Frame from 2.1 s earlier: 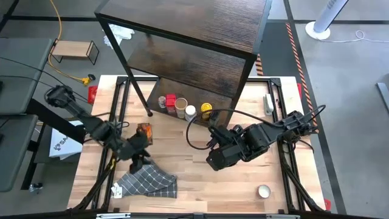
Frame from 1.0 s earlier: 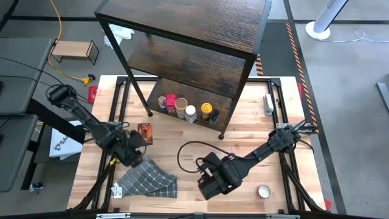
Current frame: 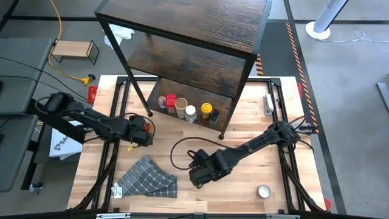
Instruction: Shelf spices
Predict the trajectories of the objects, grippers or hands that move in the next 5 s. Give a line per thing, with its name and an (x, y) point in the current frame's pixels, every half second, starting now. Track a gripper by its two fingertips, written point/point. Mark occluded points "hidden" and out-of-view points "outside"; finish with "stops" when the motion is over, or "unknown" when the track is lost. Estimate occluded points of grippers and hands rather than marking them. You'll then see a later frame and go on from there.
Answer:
orange-brown spice packet: (145, 134) (166, 150) (187, 167) (195, 173) (195, 173) (196, 174) (198, 175) (202, 178) (200, 167) (197, 153) (196, 150)
robot's left gripper: (142, 132)/(142, 132) (151, 135)/(151, 135) (183, 157)/(183, 157) (173, 164)/(173, 164) (176, 167)/(176, 167) (181, 172)/(181, 172) (190, 175)/(190, 175) (189, 175)/(189, 175) (174, 157)/(174, 158) (189, 143)/(185, 152) (193, 146)/(188, 155)
robot's right gripper: (199, 175)/(208, 165) (213, 158)/(224, 150) (220, 163)/(232, 156) (208, 187)/(215, 181) (200, 174)/(209, 171) (196, 171)/(204, 170) (194, 173)/(201, 172) (198, 176)/(198, 176) (204, 164)/(205, 164) (197, 151)/(197, 152) (195, 148)/(195, 148)

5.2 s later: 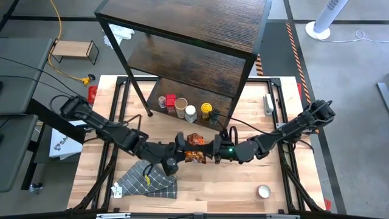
orange-brown spice packet: (195, 148) (195, 148) (189, 150) (183, 153) (183, 150) (188, 140) (191, 134) (194, 134) (189, 132) (168, 127) (152, 112)
robot's left gripper: (198, 148)/(193, 156) (196, 147)/(196, 148) (192, 150)/(192, 151) (179, 152)/(179, 153) (184, 155)/(184, 155) (189, 142)/(189, 142) (194, 136)/(194, 136) (195, 135)/(195, 135) (194, 133)/(194, 133) (170, 126)/(170, 126) (151, 112)/(152, 113)
robot's right gripper: (195, 147)/(195, 147) (195, 146)/(195, 146) (195, 143)/(195, 144) (202, 134)/(201, 135) (211, 129)/(211, 125) (209, 131)/(211, 123) (205, 136)/(207, 123) (200, 135)/(201, 122) (198, 127)/(199, 125) (203, 125)/(206, 118) (205, 124)/(209, 117)

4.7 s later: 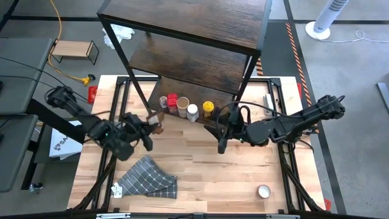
orange-brown spice packet: (156, 122) (150, 106) (151, 100) (153, 100) (155, 100) (156, 100) (156, 101) (154, 102) stops
robot's left gripper: (159, 122)/(159, 122) (151, 106)/(151, 106) (153, 99)/(153, 100) (155, 100)/(155, 100) (156, 100)/(156, 100) (158, 95)/(158, 95) (158, 95)/(159, 96) (156, 96)/(161, 97) (158, 96)/(165, 99) (158, 94)/(164, 97) (147, 84)/(154, 87)

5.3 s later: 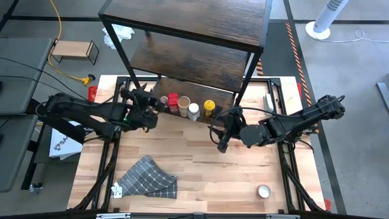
robot's left gripper: (147, 83)/(154, 86) (159, 104)/(161, 105) (138, 83)/(138, 83) (124, 69)/(124, 69) (90, 34)/(90, 34) (72, 13)/(72, 13) (95, 29)/(95, 29) (94, 34)/(94, 34) (99, 38)/(99, 38) (101, 37)/(101, 37) (89, 24)/(89, 24)
robot's right gripper: (208, 125)/(212, 117) (207, 125)/(212, 117) (207, 124)/(211, 116) (207, 124)/(211, 116) (207, 124)/(211, 116) (206, 124)/(211, 117) (211, 127)/(209, 118) (234, 106)/(235, 104) (245, 83)/(245, 83) (272, 56)/(272, 56) (294, 29)/(294, 29)

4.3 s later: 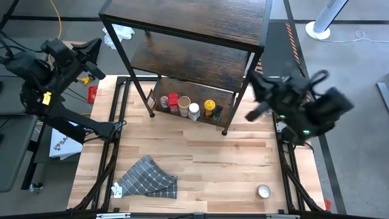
orange-brown spice packet: (151, 101) (153, 101) (154, 101) (155, 100) (155, 100) (157, 101) stops
dark wooden shelf unit: (189, 54) (191, 53) (193, 53) (195, 52) (196, 52) (197, 53) (200, 53) stops
red-lidded spice tin: (173, 102) (174, 102) (176, 102) (177, 102) (177, 102) (179, 102) stops
tan-lidded canister: (184, 106) (185, 105) (186, 105) (188, 105) (188, 105) (190, 105) stops
white-capped bottle: (194, 112) (195, 112) (196, 111) (198, 111) (198, 111) (200, 111) stops
yellow-capped spice jar: (209, 108) (210, 108) (212, 107) (213, 107) (214, 107) (215, 107) stops
black spice bottle: (218, 114) (219, 113) (220, 113) (221, 113) (222, 113) (223, 113) stops
robot's left gripper: (102, 38)/(102, 38) (95, 29)/(95, 29) (113, 24)/(113, 24) (122, 24)/(122, 24) (126, 28)/(126, 28) (133, 27)/(133, 27) (121, 26)/(121, 26) (124, 26)/(124, 26) (119, 18)/(119, 18) (114, 18)/(114, 18) (115, 20)/(115, 20)
robot's right gripper: (248, 68)/(248, 68) (294, 35)/(294, 35) (298, 21)/(298, 21) (280, 38)/(280, 38) (275, 54)/(275, 54) (271, 58)/(271, 58) (279, 52)/(279, 52) (316, 13)/(316, 13) (336, 7)/(336, 7) (340, 58)/(340, 58) (328, 151)/(328, 151)

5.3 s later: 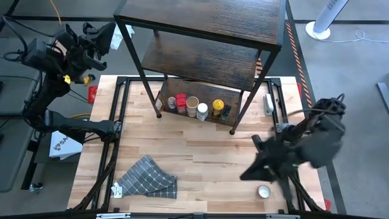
orange-brown spice packet: (159, 102) (159, 102) (159, 102) (159, 102) (159, 102) (160, 102) (159, 105) (157, 115) (156, 144) (156, 161) (154, 163)
dark wooden shelf unit: (201, 54) (201, 54) (201, 54) (201, 54) (201, 54) (202, 54) (202, 55) (198, 62) (195, 70) (195, 75) (195, 75)
small clear shaker: (171, 103) (171, 103) (171, 103) (171, 103) (171, 103) (172, 102) (172, 104) (170, 114) (168, 126) (167, 132) (167, 133)
red-lidded spice tin: (181, 103) (181, 103) (181, 103) (181, 103) (181, 103) (182, 103) (181, 104) (179, 113) (177, 125) (177, 131) (177, 132)
tan-lidded canister: (192, 106) (192, 106) (192, 106) (192, 106) (192, 106) (193, 106) (193, 107) (191, 116) (190, 127) (190, 133) (190, 134)
white-capped bottle: (202, 111) (202, 111) (202, 111) (202, 111) (202, 111) (203, 111) (203, 113) (202, 121) (201, 132) (201, 137) (202, 138)
yellow-capped spice jar: (218, 108) (218, 108) (218, 108) (218, 108) (218, 108) (218, 108) (218, 109) (217, 116) (217, 126) (217, 130) (217, 131)
black spice bottle: (226, 113) (226, 113) (226, 113) (226, 113) (226, 113) (226, 113) (226, 115) (226, 121) (226, 130) (226, 134) (226, 134)
robot's left gripper: (114, 22)/(114, 22) (112, 22)/(112, 22) (103, 20)/(103, 20) (100, 18)/(100, 18) (119, 31)/(119, 31) (143, 36)/(143, 36) (134, 47)/(134, 47) (132, 64)/(132, 64) (133, 84)/(133, 84) (137, 94)/(137, 94) (118, 72)/(118, 72)
robot's right gripper: (244, 180)/(244, 180) (250, 155)/(250, 155) (267, 132)/(267, 132) (285, 78)/(285, 78) (283, 72)/(283, 72) (264, 69)/(264, 69) (258, 72)/(258, 72) (254, 79)/(254, 79) (248, 91)/(248, 91) (248, 91)/(248, 91) (259, 79)/(259, 79)

